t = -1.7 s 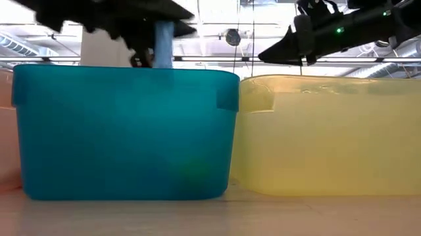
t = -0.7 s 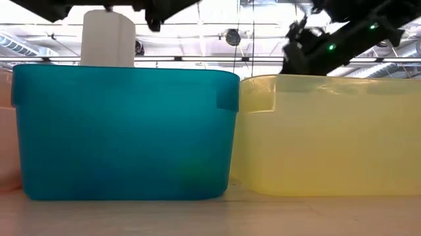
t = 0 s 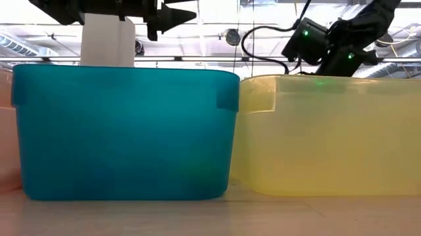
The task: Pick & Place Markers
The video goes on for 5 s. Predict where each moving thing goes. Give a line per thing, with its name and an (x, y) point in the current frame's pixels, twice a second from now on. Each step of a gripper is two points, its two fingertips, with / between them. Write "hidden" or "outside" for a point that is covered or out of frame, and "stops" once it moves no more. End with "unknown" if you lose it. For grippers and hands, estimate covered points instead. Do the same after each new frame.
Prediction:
robot's right gripper: (282, 139)/(287, 139) (286, 146)/(291, 145) (297, 146)/(302, 141) (372, 136)/(378, 138) outside outside outside outside (350, 155)/(354, 150) (335, 140)/(340, 135) (358, 145)/(366, 141)

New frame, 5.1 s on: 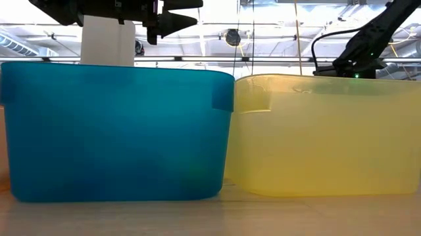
orange marker: hidden hidden hidden hidden hidden hidden hidden (260, 24) (260, 24) (230, 25) (155, 29)
robot's left gripper: (197, 20)/(202, 3) (197, 20)/(202, 3) (197, 20)/(202, 3) (197, 20)/(202, 3) (197, 21)/(202, 4) (197, 23)/(202, 6) (214, 35)/(218, 23) (255, 39)/(259, 24) (270, 30)/(275, 17) (269, 29)/(270, 25) (200, 28)/(197, 14)
robot's right gripper: (358, 145)/(367, 141) (365, 144)/(374, 139) (373, 146)/(382, 141) (371, 155)/(378, 152) (356, 154)/(358, 154) (275, 99)/(276, 101) (259, 15)/(257, 17) (258, 18)/(257, 20) (258, 17)/(256, 20) (266, 8)/(261, 16) (281, 7)/(274, 18)

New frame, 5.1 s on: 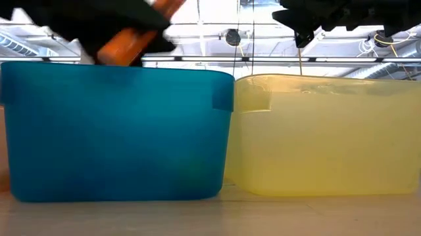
teal plastic bin: (117, 131) (132, 132) (144, 134) stops
yellow plastic bin: (326, 135) (332, 136) (337, 136) stops
orange plastic bin: (4, 132) (14, 132) (20, 132) (20, 132) (22, 132) stops
robot's left gripper: (176, 47)/(173, 34) (171, 105)/(174, 80) (82, 76)/(77, 60) outside outside (21, 130)/(21, 130) (103, 14)/(103, 13) outside outside (198, 2)/outside (198, 14)/(198, 3)
robot's right gripper: (281, 6)/(274, 16) (281, 7)/(274, 17) (281, 10)/(275, 20) (281, 10)/(275, 20) (281, 11)/(275, 21) (278, 16)/(273, 25) (283, 108)/(287, 109) (272, 134)/(276, 133) (283, 137)/(285, 135) (281, 136)/(282, 134) (282, 148)/(284, 145)

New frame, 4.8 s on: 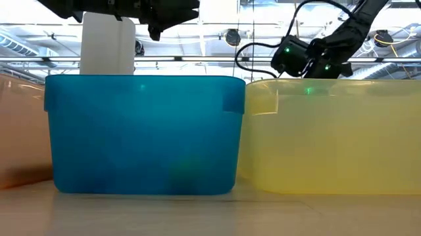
blue marker: hidden hidden hidden hidden hidden hidden hidden (261, 73) (264, 63) (270, 46) (276, 29)
robot's left gripper: (198, 13)/(198, 3) (197, 16)/(198, 6) (197, 16)/(198, 6) (197, 17)/(198, 7) (197, 18)/(198, 8) (197, 19)/(198, 9) (197, 21)/(197, 11) (197, 21)/(197, 11) (212, 27)/(213, 18) (269, 16)/(273, 8) (284, 16)/(289, 10)
robot's right gripper: (274, 145)/(276, 142) (299, 147)/(301, 144) (313, 148)/(322, 148) (295, 142)/(302, 144) (290, 139)/(285, 136) (296, 165)/(287, 159) (311, 166)/(309, 165) (281, 120)/(281, 120) (268, 15)/(266, 17) (270, 6)/(268, 8) (270, 4)/(268, 7)

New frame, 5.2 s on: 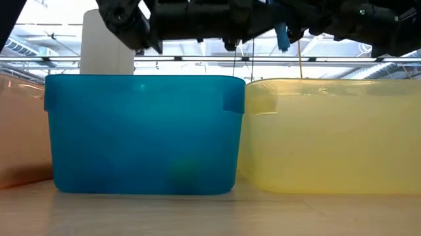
blue marker: (278, 22) (211, 82) (144, 143) hidden hidden hidden hidden hidden hidden hidden hidden
robot's left gripper: (286, 8)/(288, 5) (232, 5)/outside (182, 68)/(179, 35) (204, 31)/outside outside (195, 11)/outside (195, 9)/outside (195, 14)/outside (195, 14)/outside (195, 15)/outside (195, 18)/(201, 2)
robot's right gripper: (271, 4)/(266, 10) outside/(272, 11) outside/(274, 8) (267, 79)/(269, 81) (272, 133)/(266, 128) (276, 153)/(270, 147) (249, 124)/(247, 119) (239, 142)/(237, 140) (262, 146)/(257, 144) (274, 131)/(274, 128) (306, 135)/(312, 132)

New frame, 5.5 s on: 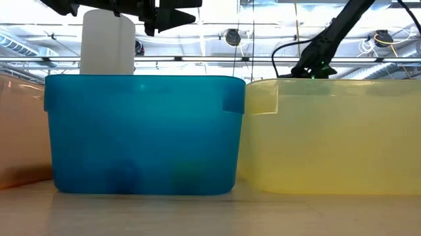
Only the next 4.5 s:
orange marker: hidden hidden hidden (281, 37) (278, 29) (279, 26) (278, 26) (275, 26) (261, 21) (251, 16)
robot's left gripper: (195, 18)/(201, 2) (195, 17)/(201, 3) (198, 21)/(203, 6) (243, 26)/(247, 9) (272, 35)/(279, 20) (272, 38)/(280, 25) (272, 37)/(279, 25) (251, 43)/(257, 36) (256, 41)/(262, 32) (258, 40)/(262, 34)
robot's right gripper: (331, 161)/(338, 159) (338, 156)/(339, 156) (278, 86)/(278, 87) (278, 28)/(276, 30) (274, 28)/(273, 30) (277, 24)/(276, 27) (276, 25)/(274, 28) (273, 26)/(272, 29) (261, 23)/(260, 25) (248, 15)/(246, 17)

